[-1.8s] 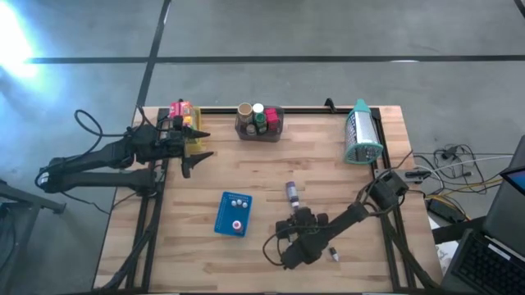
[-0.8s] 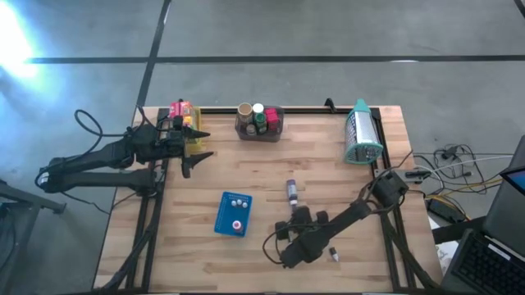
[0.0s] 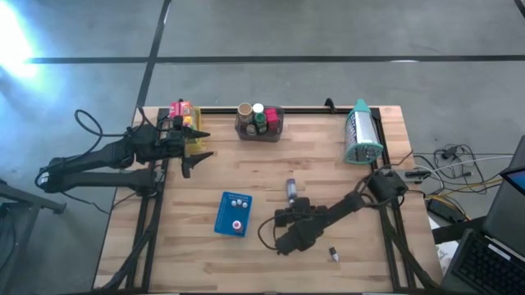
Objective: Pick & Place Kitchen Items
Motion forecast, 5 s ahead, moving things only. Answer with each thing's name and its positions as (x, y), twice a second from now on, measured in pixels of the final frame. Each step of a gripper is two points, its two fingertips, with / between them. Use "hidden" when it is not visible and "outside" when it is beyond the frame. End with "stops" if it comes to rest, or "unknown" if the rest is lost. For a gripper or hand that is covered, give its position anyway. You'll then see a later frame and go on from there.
small bottle with purple cap: (292, 192) (294, 187) (294, 186) (294, 185) (294, 185) (294, 185) (294, 185) (294, 185) (293, 185) (289, 181) (284, 171)
robot's right gripper: (291, 205)/(302, 205) (293, 201)/(298, 201) (295, 202)/(296, 201) (293, 205)/(301, 205) (289, 204)/(301, 203) (289, 201)/(301, 199) (290, 196)/(302, 194) (292, 195)/(299, 193) (292, 195)/(298, 193) (289, 196)/(295, 193) (288, 180)/(293, 176)

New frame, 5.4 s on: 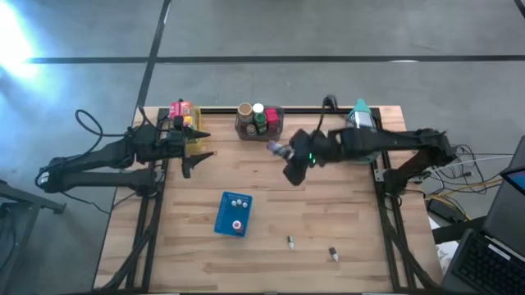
small bottle with purple cap: (281, 151) (272, 134) (267, 139) hidden hidden hidden hidden hidden hidden hidden hidden
robot's right gripper: (288, 161)/(291, 156) (283, 142)/(286, 136) (281, 149)/(282, 144) (279, 140)/(278, 134) (267, 131)/(263, 127) (262, 144)/(256, 141) (263, 147)/(257, 144) (264, 156)/(259, 154) (262, 167)/(256, 166) stops

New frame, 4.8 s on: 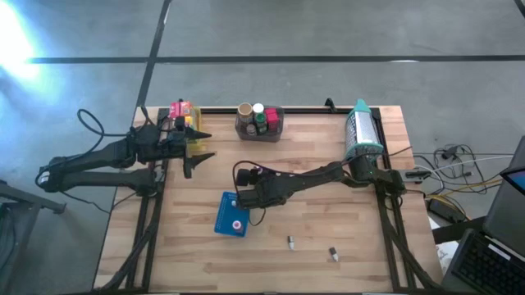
robot's right gripper: (261, 167)/(255, 167) (260, 168)/(251, 166) (255, 168)/(248, 167) (254, 167)/(249, 166) (254, 167)/(247, 166) (256, 168)/(244, 165) (257, 157)/(247, 150) (278, 142)/(279, 131) (306, 136)/(311, 126) (326, 137)/(328, 133) (326, 149)/(326, 149)

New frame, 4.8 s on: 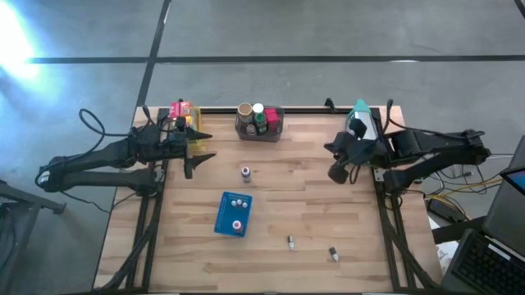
robot's left gripper: (212, 136)/(215, 153) (212, 136)/(215, 153) (213, 137)/(216, 154) (216, 139)/(219, 156) (216, 139)/(219, 156) (216, 139)/(219, 156) (217, 140)/(219, 157) (218, 140)/(220, 157) (220, 142)/(221, 159) (227, 151)/(227, 167) (235, 157)/(234, 173)
robot's right gripper: (325, 146)/(325, 146) (324, 152)/(324, 152) (330, 156)/(330, 156) (328, 157)/(328, 157) (328, 162)/(328, 162) stops

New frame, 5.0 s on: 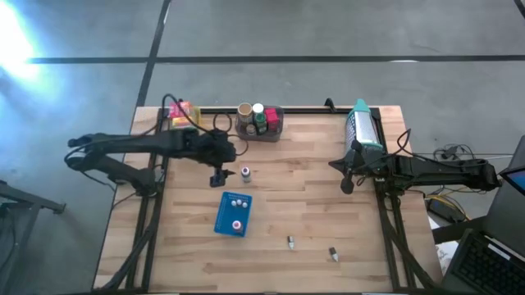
robot's left gripper: (235, 157)/(234, 173) (241, 163)/(240, 178) (244, 165)/(243, 179) (247, 165)/(246, 179) (247, 164)/(247, 178) stops

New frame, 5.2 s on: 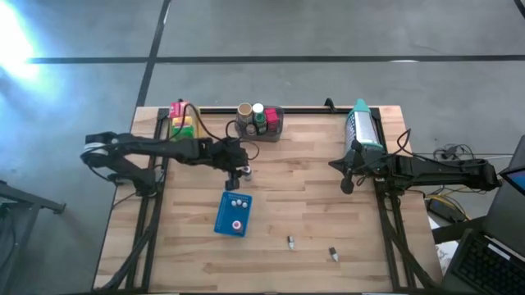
small bottle with purple cap: (247, 173) (245, 168) (235, 170) (229, 191) (224, 205) (223, 211) (224, 217) (227, 221) stops
robot's left gripper: (248, 166)/(248, 173) (245, 160)/(245, 168) (234, 162)/(234, 170) (228, 182)/(226, 190) (224, 198)/(221, 206) (224, 204)/(221, 212) (226, 211)/(223, 219) (229, 217)/(226, 224) stops

